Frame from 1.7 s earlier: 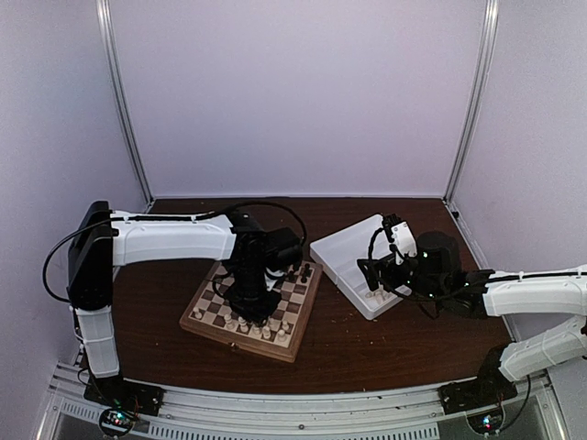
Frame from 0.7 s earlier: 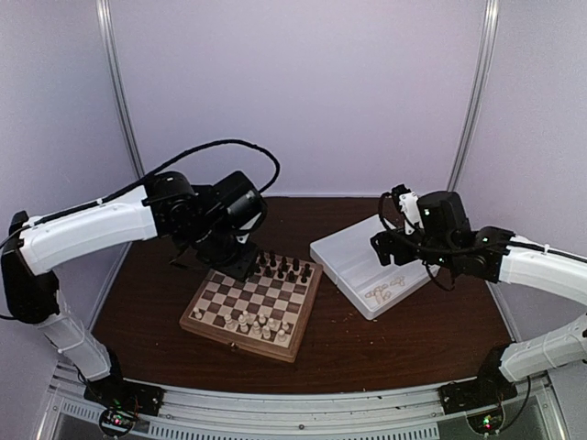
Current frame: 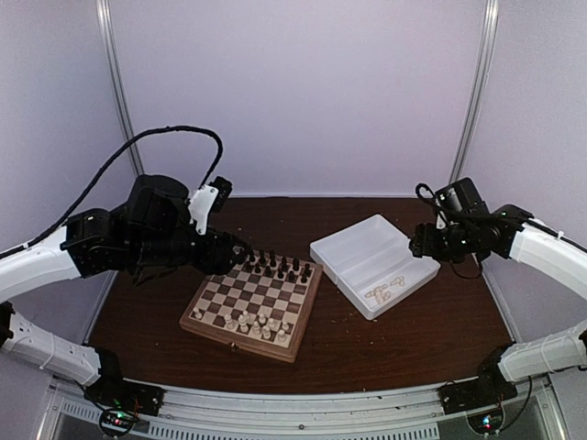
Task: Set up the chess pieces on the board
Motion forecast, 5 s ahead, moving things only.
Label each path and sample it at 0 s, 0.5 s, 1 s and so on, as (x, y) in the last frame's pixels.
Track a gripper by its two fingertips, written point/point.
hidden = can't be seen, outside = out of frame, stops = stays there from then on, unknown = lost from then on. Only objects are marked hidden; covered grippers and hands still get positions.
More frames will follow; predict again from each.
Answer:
left gripper: (246, 256)/(250, 248) (243, 261)/(247, 254) (244, 264)/(247, 257) (249, 264)/(253, 256) (251, 265)/(254, 257) (255, 263)/(258, 256) (257, 260)/(260, 253) (268, 264)/(271, 257) (278, 265)/(281, 257) stops
right gripper: (415, 257)/(409, 245) (419, 259)/(412, 251) (419, 262)/(412, 255) (411, 266)/(403, 258) (405, 272)/(394, 263) (401, 280)/(388, 270) (401, 281)/(389, 273) (404, 276)/(393, 269) (404, 276)/(394, 268) (402, 283)/(391, 274) (400, 284)/(391, 277)

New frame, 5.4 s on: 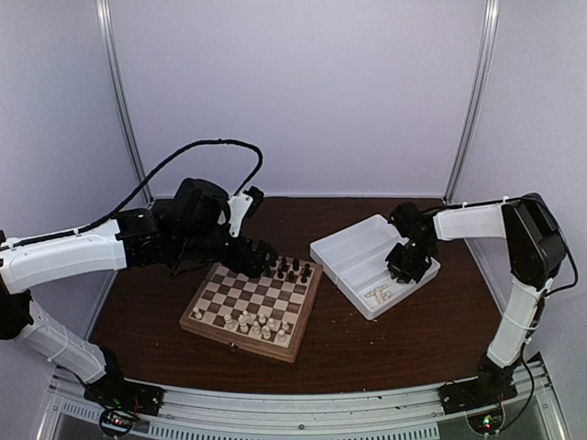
white chess pawn: (397, 280) hidden (385, 280) (389, 297) (392, 301) (398, 302) hidden hidden hidden hidden hidden
right gripper: (398, 281)/(392, 277) (394, 275)/(388, 271) (386, 280)/(382, 276) (392, 298)/(387, 295) (394, 303)/(390, 300) (401, 303)/(396, 299) (406, 302)/(402, 298) (411, 301)/(407, 298) (415, 300)/(411, 297) (412, 297)/(409, 293) (407, 288)/(404, 285)

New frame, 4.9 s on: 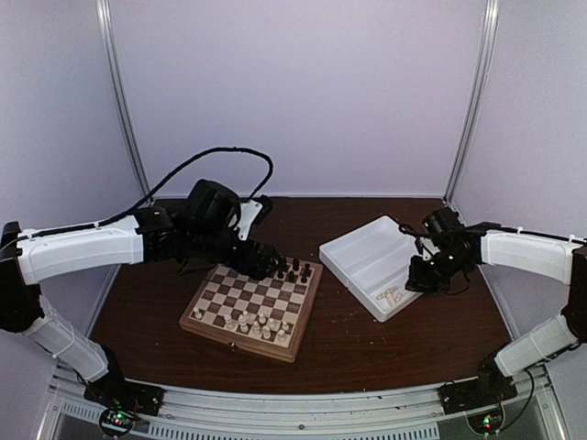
white chess pawn: hidden (390, 269) (372, 251) (354, 234) (349, 230) (348, 230) (340, 229) (323, 227) hidden hidden (210, 305)
white chess pawn: hidden (393, 270) (375, 256) (358, 241) (353, 238) (351, 238) (351, 240) (354, 244) (359, 249) (366, 252) (370, 249)
left gripper: (281, 265)/(283, 258) (306, 254)/(310, 248) (326, 251)/(326, 239) (346, 247)/(341, 230) (349, 244)/(345, 229) (347, 240)/(344, 230) (339, 237)/(337, 231) (311, 241)/(309, 235) (235, 273)/(239, 270) (203, 295)/(209, 294) (207, 304)/(213, 302)
right gripper: (409, 291)/(405, 287) (394, 273)/(391, 269) (376, 259)/(373, 254) (358, 245)/(356, 240) (353, 242)/(351, 237) (351, 243)/(350, 237) (350, 246)/(349, 240) (353, 253)/(352, 247) (358, 256)/(357, 251) (366, 259)/(365, 255) (370, 258)/(369, 253)

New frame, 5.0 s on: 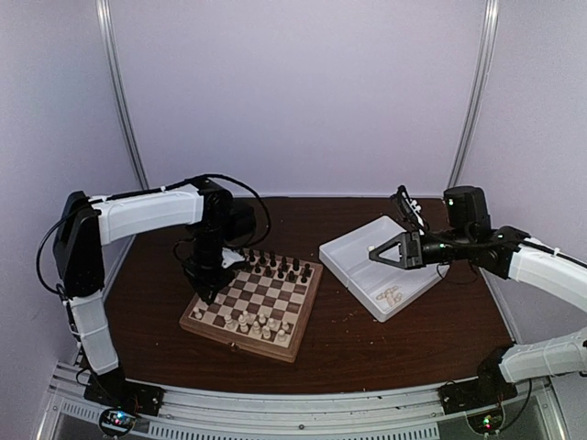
white chess pawn: (371, 249) (372, 249) (372, 248) (372, 248) (376, 249) (388, 252) hidden hidden hidden hidden hidden
left gripper: (207, 304)/(213, 302) (208, 309)/(214, 306) (207, 308)/(215, 309) (204, 305)/(215, 312) (201, 281)/(211, 286) (190, 256)/(200, 251) (189, 252)/(198, 243) (195, 262)/(203, 254) (195, 270)/(203, 262) (194, 277)/(203, 271) (195, 285)/(205, 279)
right gripper: (370, 258)/(369, 253) (371, 257)/(370, 252) (371, 257)/(371, 252) (371, 257)/(371, 252) (375, 257)/(374, 252) (387, 259)/(386, 254) (396, 265)/(395, 260) (400, 271)/(399, 267) (397, 273)/(396, 268) stops

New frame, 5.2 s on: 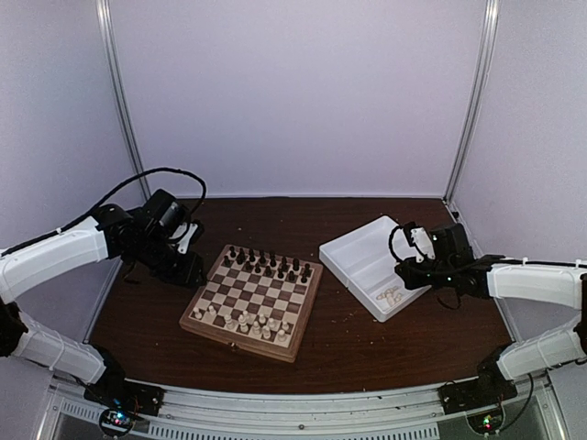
white chess pawn: (212, 310) (212, 310) (212, 310) (212, 310) (214, 310) (222, 308) (232, 311) stops
left gripper: (196, 289)/(205, 282) (200, 298)/(210, 292) (204, 306)/(214, 302) (208, 311)/(216, 308) (211, 311)/(218, 308) (219, 307)/(225, 305) (229, 310)/(235, 309) (233, 312)/(239, 311) (234, 310)/(242, 308) (227, 299)/(237, 295) (230, 277)/(238, 270)
right gripper: (396, 271)/(394, 267) (395, 272)/(393, 267) (394, 272)/(392, 267) (393, 272)/(392, 268) (393, 272)/(392, 268) (393, 272)/(392, 268) (393, 272)/(392, 268) (393, 272)/(392, 268) (393, 272)/(392, 268) (393, 272)/(392, 268) (381, 270)/(380, 266)

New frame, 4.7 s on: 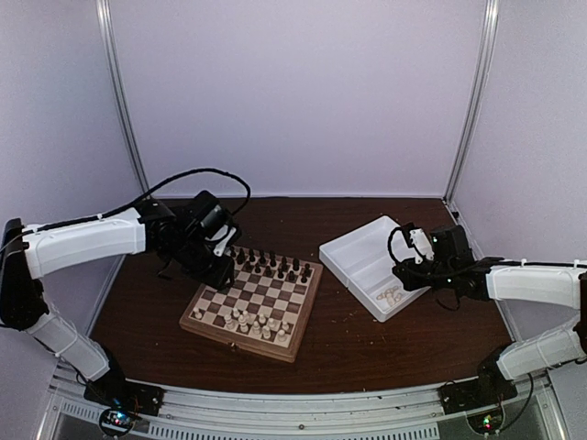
white chess pawn: hidden (371, 261) (357, 253) (357, 254) (358, 257) (354, 260) (354, 259) (347, 257) (330, 249) (325, 237) (325, 224)
left gripper: (221, 291)/(231, 285) (238, 264)/(245, 257) (298, 257)/(302, 249) (340, 226)/(344, 220) (342, 255)/(358, 243) (351, 264)/(364, 252) (353, 261)/(361, 254) (346, 257)/(353, 251) (328, 248)/(334, 241) (322, 237)/(327, 228) (321, 224)/(327, 215)
right gripper: (393, 272)/(392, 268) (371, 269)/(370, 264) (356, 260)/(355, 256) (355, 262)/(354, 258) (356, 265)/(355, 260) (352, 268)/(352, 263) (352, 268)/(352, 262) (355, 267)/(360, 257) (358, 256)/(371, 245) (351, 240)/(366, 232) (335, 235)/(350, 227)

